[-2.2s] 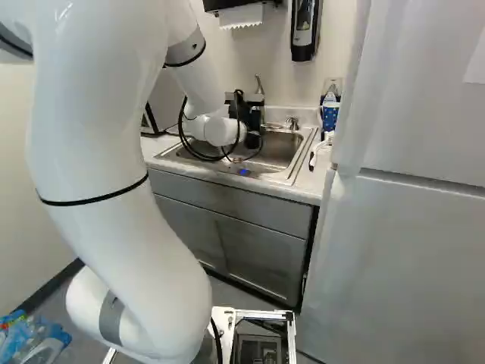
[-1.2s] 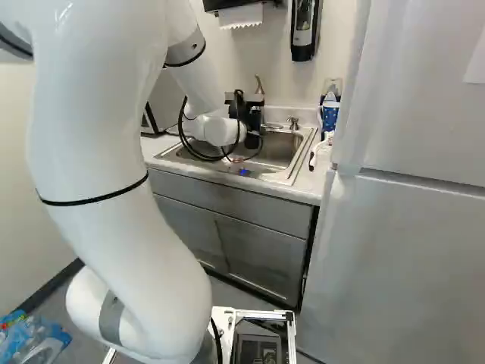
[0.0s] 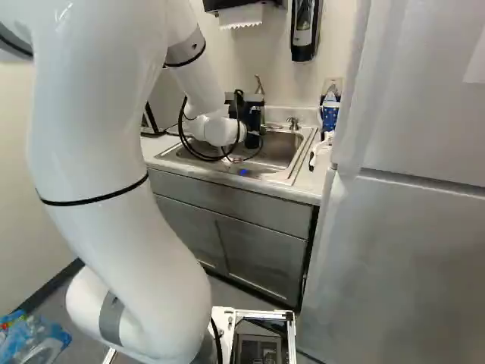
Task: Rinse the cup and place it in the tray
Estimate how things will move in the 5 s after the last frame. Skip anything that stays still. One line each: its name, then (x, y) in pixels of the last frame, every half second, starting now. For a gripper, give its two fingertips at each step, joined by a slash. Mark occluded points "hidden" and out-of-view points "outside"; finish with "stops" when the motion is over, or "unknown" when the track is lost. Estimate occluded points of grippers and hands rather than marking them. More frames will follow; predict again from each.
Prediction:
dark blue cup: (252, 129) (252, 129) (252, 129) (246, 129) (236, 129) (225, 125) (214, 119) (208, 116) (204, 115) (199, 113) (199, 113)
black robot gripper: (244, 126)/(261, 129) (244, 126)/(261, 129) (244, 126)/(261, 129) (239, 126)/(257, 129) (229, 127)/(247, 130) (218, 124)/(236, 126) (207, 117)/(226, 119) (201, 114)/(220, 117) (197, 112)/(214, 117) (193, 110)/(209, 117) (194, 108)/(207, 119)

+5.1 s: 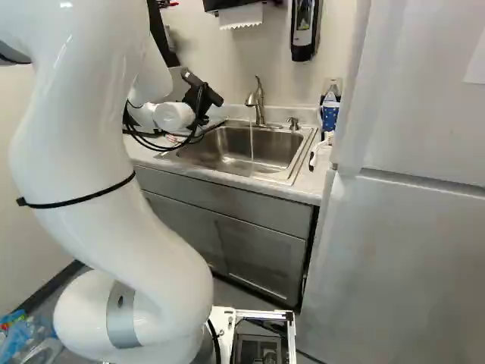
black robot gripper: (195, 108)/(207, 120) (197, 106)/(205, 121) (199, 105)/(202, 123) (201, 105)/(200, 123) (203, 106)/(199, 124) (204, 106)/(197, 124) (204, 106)/(198, 124) (204, 106)/(198, 124) (203, 105)/(199, 124) (201, 106)/(201, 123) (199, 106)/(204, 122)

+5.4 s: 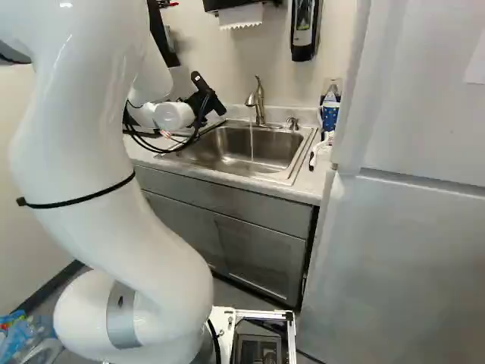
black robot gripper: (197, 106)/(205, 121) (194, 108)/(207, 119) (192, 110)/(209, 116) (191, 111)/(209, 113) (190, 111)/(208, 110) (190, 110)/(208, 108) (189, 108)/(207, 108) (188, 107)/(205, 107) (188, 110)/(206, 110) (189, 113)/(206, 113) (187, 115)/(208, 115)

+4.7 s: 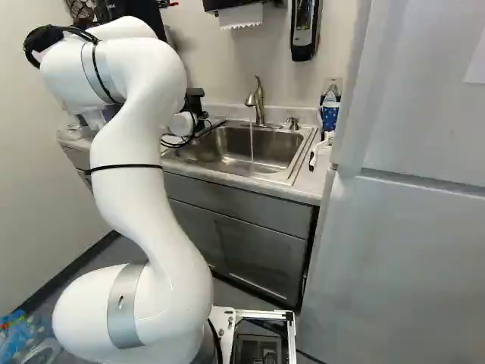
black robot gripper: (189, 115)/(207, 115) (186, 115)/(209, 115) (184, 110)/(211, 110) (181, 105)/(212, 105) (179, 98)/(210, 98) (180, 91)/(212, 90) (186, 83)/(218, 82) (195, 75)/(225, 74) (211, 66)/(233, 65) (233, 62)/(244, 62) (247, 65)/(252, 65)

